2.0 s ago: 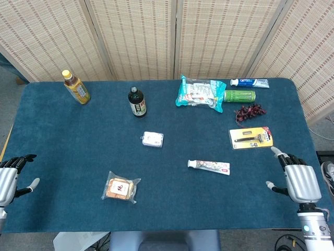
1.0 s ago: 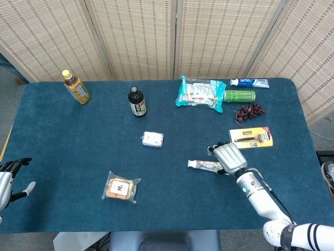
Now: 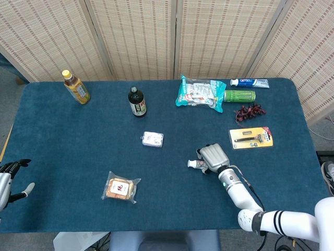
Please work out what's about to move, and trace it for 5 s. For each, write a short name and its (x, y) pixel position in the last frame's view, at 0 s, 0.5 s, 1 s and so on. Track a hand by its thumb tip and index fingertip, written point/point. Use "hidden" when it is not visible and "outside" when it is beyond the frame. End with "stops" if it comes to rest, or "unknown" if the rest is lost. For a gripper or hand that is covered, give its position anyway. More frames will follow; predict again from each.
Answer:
white floral toothpaste tube: (209, 167) (209, 167) (209, 167) (206, 164) (199, 165) (188, 167) (182, 166) (179, 168) (179, 169) (177, 164) (169, 168)
left robot hand: (33, 184)/(31, 160) (32, 184)/(29, 161) (30, 185)/(27, 161) (39, 178)/(39, 153) (58, 167)/(64, 143) (82, 163)/(92, 140) (106, 170)/(123, 150) (112, 178)/(134, 158) (118, 180)/(141, 161) (125, 177)/(145, 159) (122, 182)/(143, 164)
right robot hand: (204, 172)/(199, 156) (201, 172)/(197, 159) (201, 173)/(197, 160) (198, 169)/(194, 157) (193, 168)/(187, 156) (183, 172)/(174, 159) (177, 170)/(168, 158) (174, 173)/(164, 161) (174, 174)/(164, 162) (172, 169)/(162, 158) (163, 173)/(154, 162)

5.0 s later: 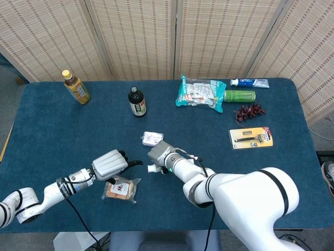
white floral toothpaste tube: (169, 168) (165, 169) (164, 171) (165, 172) (167, 173) (166, 173) (164, 172) (163, 171) (162, 169) (162, 168) (162, 166)
left robot hand: (122, 182)/(143, 164) (123, 187)/(144, 170) (125, 189)/(146, 172) (126, 190)/(147, 173) (126, 189)/(147, 172) (126, 189)/(147, 172) (124, 191)/(145, 174) (123, 191)/(144, 174) stops
right robot hand: (163, 173)/(154, 162) (159, 174)/(149, 162) (159, 176)/(148, 164) (160, 177)/(149, 166) (161, 177)/(150, 166) (161, 178)/(149, 166) (160, 177)/(149, 165) (160, 176)/(148, 164) (159, 175)/(148, 162) (159, 174)/(148, 160) (159, 172)/(148, 159)

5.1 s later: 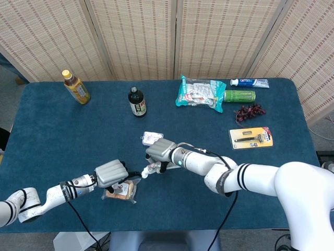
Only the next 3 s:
white floral toothpaste tube: (162, 166) (162, 164) (171, 163) (175, 164) stops
left robot hand: (121, 191)/(142, 175) (122, 189)/(142, 173) (110, 183)/(129, 164) (98, 178)/(114, 157) (84, 172)/(95, 149) (58, 167)/(60, 142) (36, 168)/(32, 142)
right robot hand: (159, 172)/(148, 158) (157, 170)/(147, 156) (167, 168)/(158, 154) (176, 170)/(163, 153) (189, 168)/(173, 143) (219, 162)/(209, 131) (244, 163)/(241, 133)

